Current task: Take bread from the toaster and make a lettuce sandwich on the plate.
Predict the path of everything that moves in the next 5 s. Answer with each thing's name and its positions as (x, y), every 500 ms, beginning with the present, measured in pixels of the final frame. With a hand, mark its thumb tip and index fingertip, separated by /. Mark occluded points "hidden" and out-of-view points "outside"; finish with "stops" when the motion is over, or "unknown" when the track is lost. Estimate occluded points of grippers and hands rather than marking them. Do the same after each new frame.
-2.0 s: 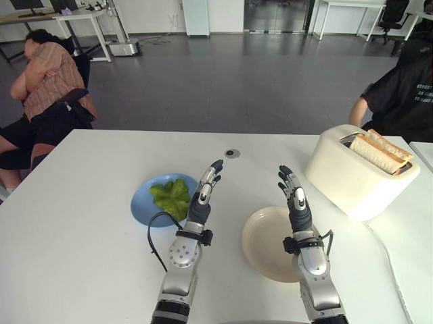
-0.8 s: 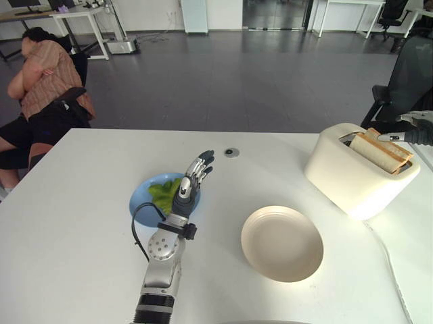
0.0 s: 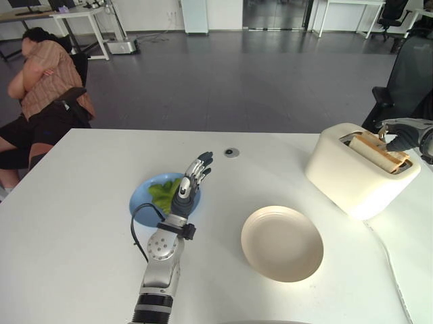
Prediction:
slice of white bread: (384, 155) (391, 108) (311, 170) (287, 231) (282, 246) stops
green lettuce leaf: (170, 197) (170, 197) (170, 197) (170, 197) (170, 197) (170, 197) (173, 197) (189, 194) (229, 203) (279, 230) (277, 243)
left robot hand: (183, 188)/(211, 153) (182, 188)/(210, 153) (177, 186)/(203, 150) (172, 180)/(198, 144) (172, 183)/(190, 149) (170, 194)/(167, 165) (169, 201)/(164, 180) (181, 196)/(185, 182) (220, 204)/(223, 186) (271, 228)/(274, 209) (267, 236)/(277, 210)
right robot hand: (380, 147)/(382, 137) (392, 96)/(400, 81) (307, 153)/(306, 142) (280, 215)/(275, 204) (278, 219)/(268, 201) (288, 183)/(276, 155) (292, 168)/(280, 136) (294, 166)/(282, 134) (296, 162)/(285, 131) (298, 160)/(288, 129) (298, 160)/(288, 129)

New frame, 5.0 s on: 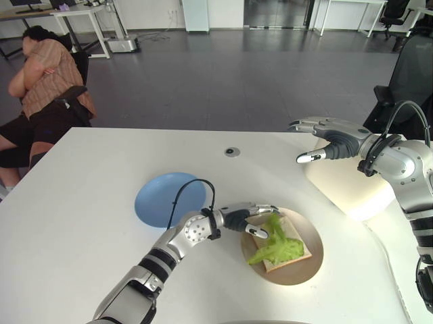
slice of white bread: hidden hidden (376, 157) (383, 156) (383, 107) (310, 209) (286, 233) (281, 240) (279, 240) (279, 241) (272, 233)
green lettuce leaf: (277, 243) (276, 236) (276, 236) (276, 236) (276, 236) (276, 236) (276, 237) (276, 242) (274, 242) (275, 242) (269, 236)
left robot hand: (267, 236)/(277, 210) (267, 232)/(278, 205) (240, 178)/(255, 146) (216, 160)/(236, 132) (214, 161)/(234, 134) (212, 159)/(233, 131) (213, 159)/(234, 129) (225, 178)/(250, 144) (270, 263)/(299, 231) (278, 283)/(310, 251) (269, 262)/(302, 234)
right robot hand: (298, 160)/(288, 129) (298, 161)/(288, 130) (332, 152)/(336, 125) (375, 150)/(382, 135) (381, 98)/(392, 76) (300, 196)/(294, 184) (276, 218)/(269, 205) (269, 224)/(264, 212) (266, 223)/(262, 211) (268, 223)/(262, 212) (277, 166)/(258, 145)

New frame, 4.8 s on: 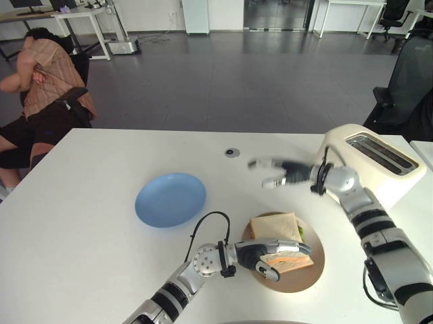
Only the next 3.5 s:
slice of white bread: (281, 250) (265, 236) (264, 236) (263, 212) (261, 189) (260, 175) stops
slice of white bread: (279, 241) (260, 221) (260, 221) (258, 200) (256, 179) (254, 167) stops
green lettuce leaf: (276, 242) (259, 227) (259, 227) (258, 206) (257, 184) (256, 171) stops
beige plate: (283, 252) (267, 236) (266, 236) (264, 212) (262, 189) (260, 175) stops
left robot hand: (278, 278)/(311, 251) (256, 239)/(288, 208) (237, 292)/(248, 278) (241, 257)/(249, 245) (244, 221)/(249, 211) (232, 186)/(237, 172) (193, 162)/(215, 132) (166, 157)/(211, 117)
right robot hand: (263, 184)/(249, 165) (298, 140)/(271, 115) (295, 271)/(281, 262) (287, 246)/(277, 237) (280, 220)/(273, 212) (280, 195)/(271, 180) (306, 178)/(282, 139) (333, 177)/(298, 119)

